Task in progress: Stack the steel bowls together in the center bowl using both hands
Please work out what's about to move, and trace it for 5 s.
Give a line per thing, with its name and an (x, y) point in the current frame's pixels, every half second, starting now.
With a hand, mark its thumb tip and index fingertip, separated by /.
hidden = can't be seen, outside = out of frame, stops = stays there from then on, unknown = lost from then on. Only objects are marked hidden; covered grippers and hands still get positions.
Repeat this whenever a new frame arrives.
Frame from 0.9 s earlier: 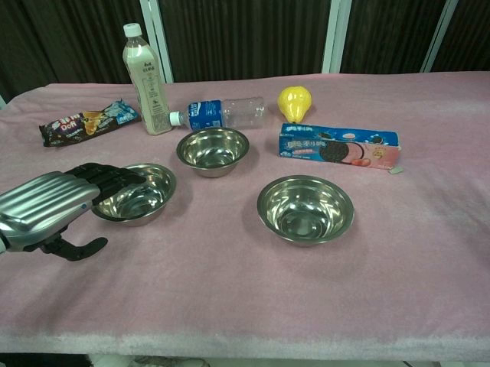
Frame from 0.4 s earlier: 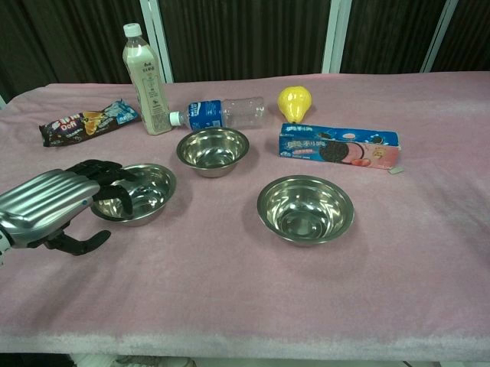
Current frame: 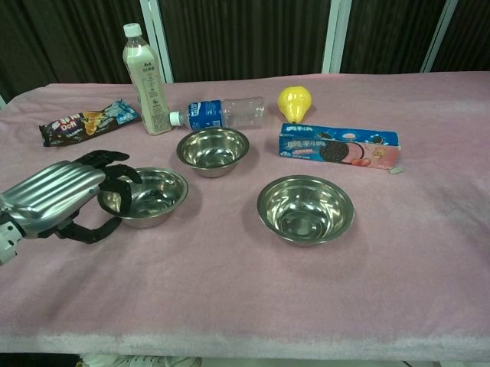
steel bowl: (142, 197) (139, 139) (189, 136) (210, 143) (214, 151) stops
steel bowl: (305, 210) (305, 210) (305, 210) (305, 210) (305, 210) (305, 210) (309, 201) (319, 165) (252, 119) (218, 141) (214, 150)
left robot hand: (119, 219)/(124, 213) (120, 159)/(121, 154) (177, 156)/(178, 142) (178, 162)/(190, 122) (162, 168)/(185, 106) outside outside outside outside outside outside
right robot hand: outside outside outside outside outside (412, 250)/(371, 193) (323, 229)/(323, 214) (303, 179)/(312, 170) (231, 130)/(238, 121) (200, 156)/(195, 140) (245, 166)/(213, 101)

